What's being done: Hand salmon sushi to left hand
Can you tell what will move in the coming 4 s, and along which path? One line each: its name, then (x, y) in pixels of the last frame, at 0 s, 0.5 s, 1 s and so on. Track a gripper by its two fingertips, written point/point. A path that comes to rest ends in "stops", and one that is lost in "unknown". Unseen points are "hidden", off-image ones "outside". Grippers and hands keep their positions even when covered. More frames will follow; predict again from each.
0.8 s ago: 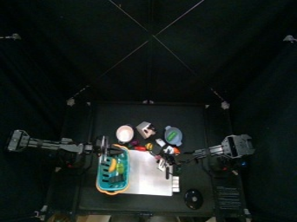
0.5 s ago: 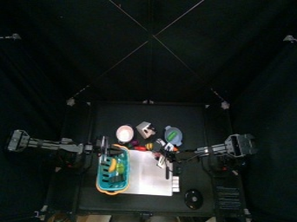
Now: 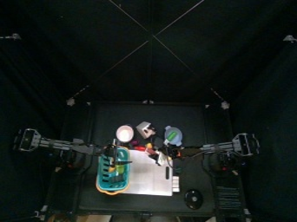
salmon sushi: (150, 152) (148, 153) (148, 154) (148, 154) (149, 154) (150, 155) (151, 156) stops
left gripper: (132, 162)/(131, 162) (139, 163)/(137, 164) (142, 161)/(141, 160) (145, 158)/(144, 156) (145, 159)/(146, 153) (145, 161)/(147, 153) (146, 161)/(148, 155) (148, 161)/(149, 156) (150, 160)/(150, 157)
right gripper: (148, 155)/(153, 149) (145, 159)/(150, 151) (145, 159)/(150, 151) (145, 159)/(150, 152) (147, 159)/(150, 152) (148, 160)/(151, 153) (149, 161)/(152, 154) stops

